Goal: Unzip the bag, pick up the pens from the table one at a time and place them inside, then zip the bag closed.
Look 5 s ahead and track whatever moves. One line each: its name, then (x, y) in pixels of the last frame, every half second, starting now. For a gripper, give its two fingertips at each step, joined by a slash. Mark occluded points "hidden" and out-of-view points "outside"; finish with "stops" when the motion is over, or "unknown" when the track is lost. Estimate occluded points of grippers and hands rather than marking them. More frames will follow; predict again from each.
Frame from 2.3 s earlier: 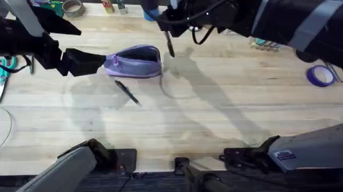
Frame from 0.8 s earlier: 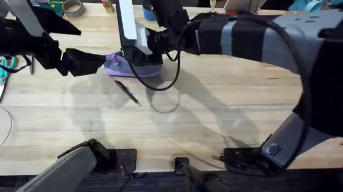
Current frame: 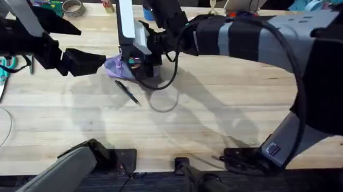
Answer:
robot's left gripper: (81, 32)/(104, 54) (81, 32)/(104, 54) (77, 32)/(105, 50) (84, 53)/(114, 48) (92, 65)/(118, 49) (88, 82)/(114, 62) (90, 87)/(120, 70) (103, 92)/(129, 76) (109, 99)/(132, 85) (115, 105)/(138, 94) (120, 105)/(140, 95)
robot's right gripper: (131, 70)/(129, 45) (130, 69)/(131, 44) (136, 33)/(149, 9) (158, 24)/(177, 11) (159, 23)/(178, 11) stops

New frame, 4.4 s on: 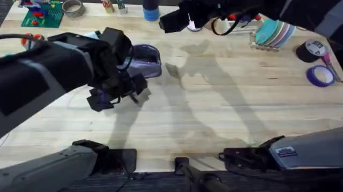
black pen with silver tip: (128, 93) hidden hidden hidden hidden hidden (146, 50) (146, 50) (147, 52) (142, 57) (139, 61)
robot's left gripper: (113, 105)/(136, 92) (118, 106)/(140, 95) (131, 99)/(134, 98) (129, 108)/(129, 108) (127, 91)/(127, 91) (131, 59)/(131, 59) (134, 54)/(134, 54) (133, 50)/(133, 50) (138, 54)/(138, 54) (130, 57)/(130, 57) (122, 47)/(135, 68)
robot's right gripper: (162, 23)/(181, 11) (162, 23)/(181, 11) (162, 23)/(181, 11) (161, 23)/(181, 11) (162, 23)/(181, 11) (173, 15)/(193, 6) (174, 15)/(193, 5) (179, 13)/(198, 4) stops

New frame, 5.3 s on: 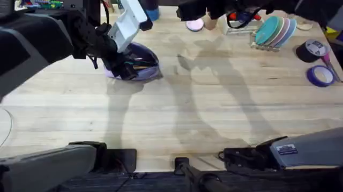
robot's left gripper: (122, 47)/(135, 68) (108, 29)/(128, 52) (76, 40)/(104, 53) (53, 46)/(84, 53) (55, 43)/(85, 53) (63, 49)/(89, 66) (63, 53)/(85, 69) (70, 55)/(89, 72) stops
robot's right gripper: (179, 12)/(199, 3) (179, 12)/(199, 3) (176, 12)/(196, 4) (177, 6)/outside (177, 8)/outside (177, 11)/(198, 4) (163, 13)/(187, 5) (142, 28)/(169, 28) (120, 39)/(152, 46) (104, 41)/(140, 47) (92, 57)/(127, 58)

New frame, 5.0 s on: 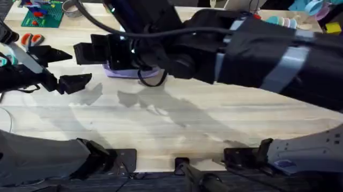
robot's right gripper: (92, 57)/(127, 58) (85, 67)/(119, 64) (82, 65)/(117, 63) (81, 68)/(113, 66) (88, 64)/(118, 63) (96, 56)/(123, 57) (109, 55)/(121, 56) (116, 55)/(117, 55) (116, 55)/(116, 55) (113, 38)/(113, 38) (119, 31)/(119, 31)

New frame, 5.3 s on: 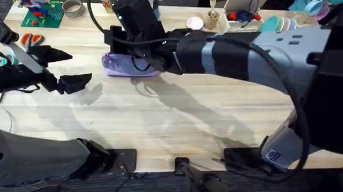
robot's right gripper: (113, 36)/(114, 37) (99, 50)/(129, 49) (93, 70)/(124, 62) (88, 62)/(120, 53) (83, 61)/(113, 53) (90, 65)/(117, 58) (106, 58)/(118, 56) (115, 57)/(115, 57) (109, 50)/(109, 50) stops

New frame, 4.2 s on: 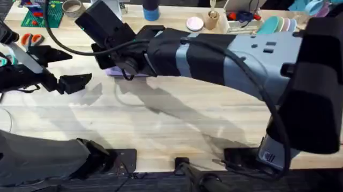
robot's left gripper: (72, 56)/(90, 72) (72, 56)/(90, 72) (72, 56)/(90, 72) (75, 55)/(92, 71) (103, 46)/(115, 65) (108, 51)/(116, 63) (112, 56)/(112, 56) stops
robot's right gripper: (108, 51)/(108, 51) (108, 50)/(108, 50) (108, 50)/(108, 50) (108, 50)/(108, 50) (108, 50)/(108, 50) (108, 50)/(108, 50) (109, 49)/(109, 49) (120, 48)/(120, 48) (139, 41)/(139, 41) (167, 32)/(167, 32) (174, 31)/(174, 31)

